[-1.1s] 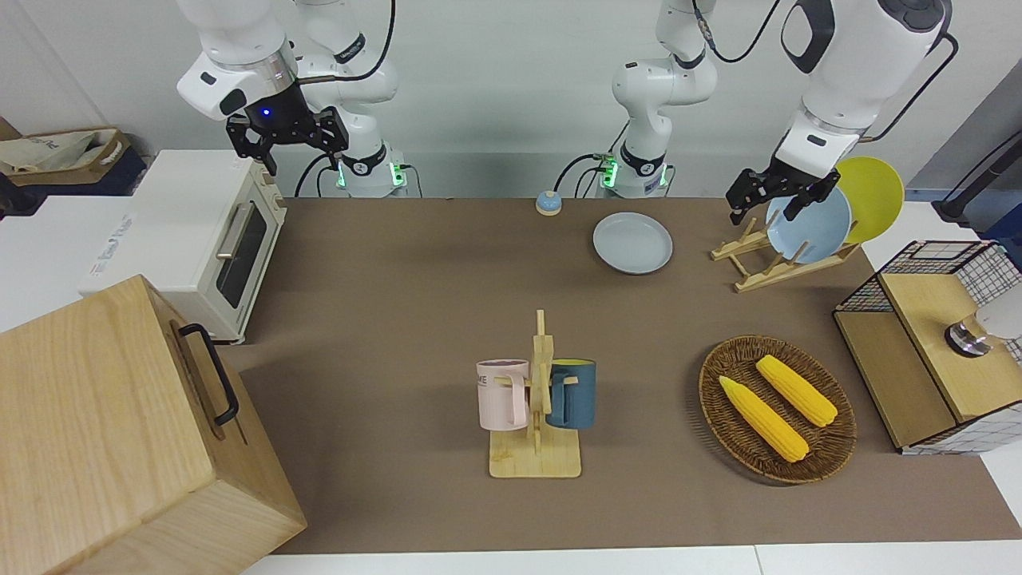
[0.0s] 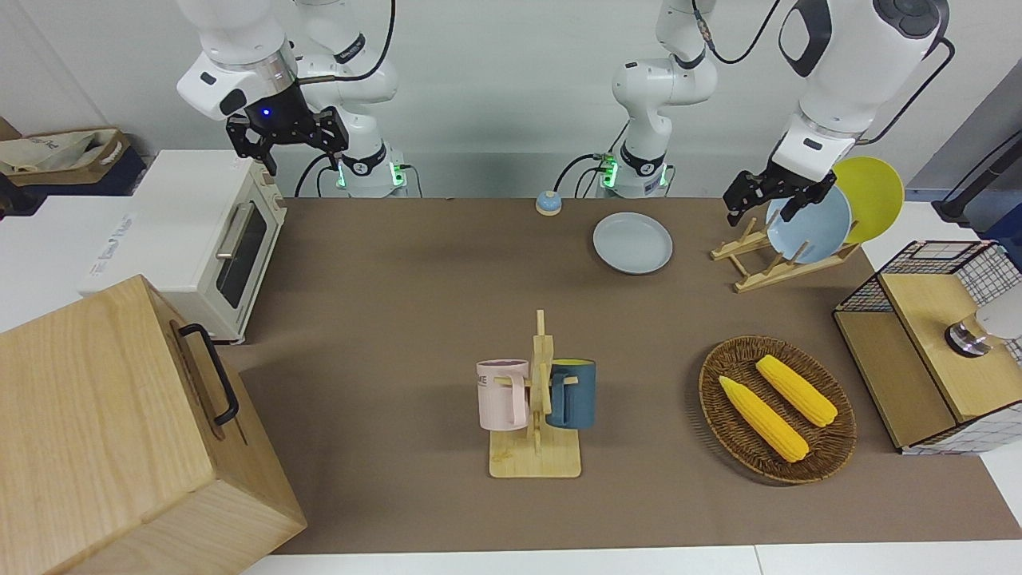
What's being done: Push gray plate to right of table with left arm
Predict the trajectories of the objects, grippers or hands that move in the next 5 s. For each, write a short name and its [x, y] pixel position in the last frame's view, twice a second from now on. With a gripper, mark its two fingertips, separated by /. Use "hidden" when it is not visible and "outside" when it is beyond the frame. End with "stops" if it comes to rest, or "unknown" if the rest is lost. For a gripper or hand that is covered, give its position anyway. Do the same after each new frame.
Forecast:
right gripper: [733, 224]/[786, 220] [732, 224]/[785, 220] [723, 224]/[774, 219] [714, 223]/[761, 218] [691, 229]/[733, 225] [666, 240]/[704, 235] [661, 245]/[697, 240] [663, 246]/[688, 242] [668, 246]/[680, 244] [671, 246]/[675, 244] [653, 252]/[658, 251]

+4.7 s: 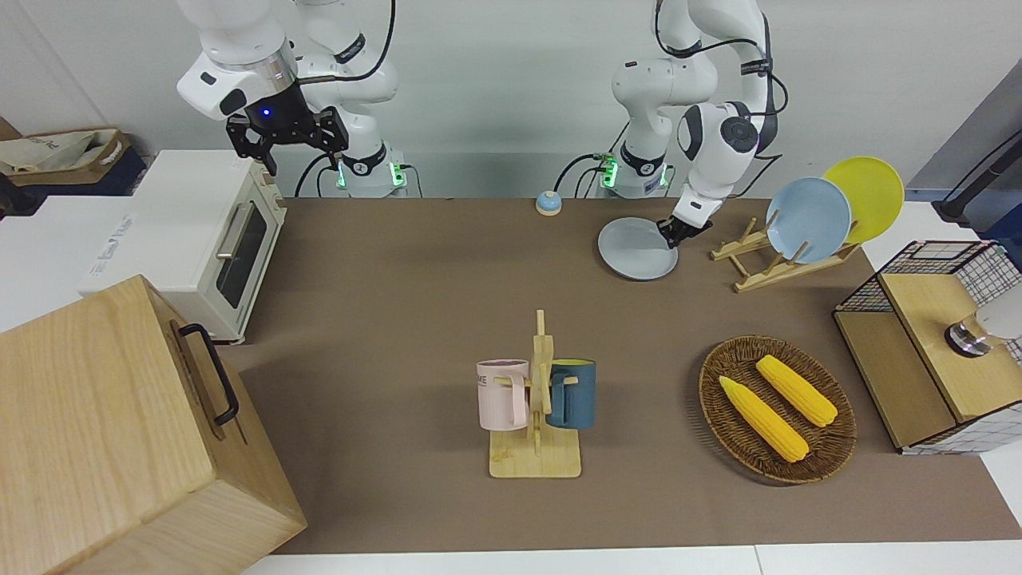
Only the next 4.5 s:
gray plate: [637, 248] [607, 264] [558, 275] [522, 282] [495, 286] [467, 289] [458, 291] stops
right gripper: [671, 246]/[675, 244] [638, 256]/[643, 256] [587, 264]/[592, 264] [549, 270]/[554, 271] [518, 276]/[525, 277] [488, 282]/[495, 284] [534, 267]/[563, 260] [595, 250]/[643, 239] [643, 233]/[695, 226] [675, 219]/[731, 214]

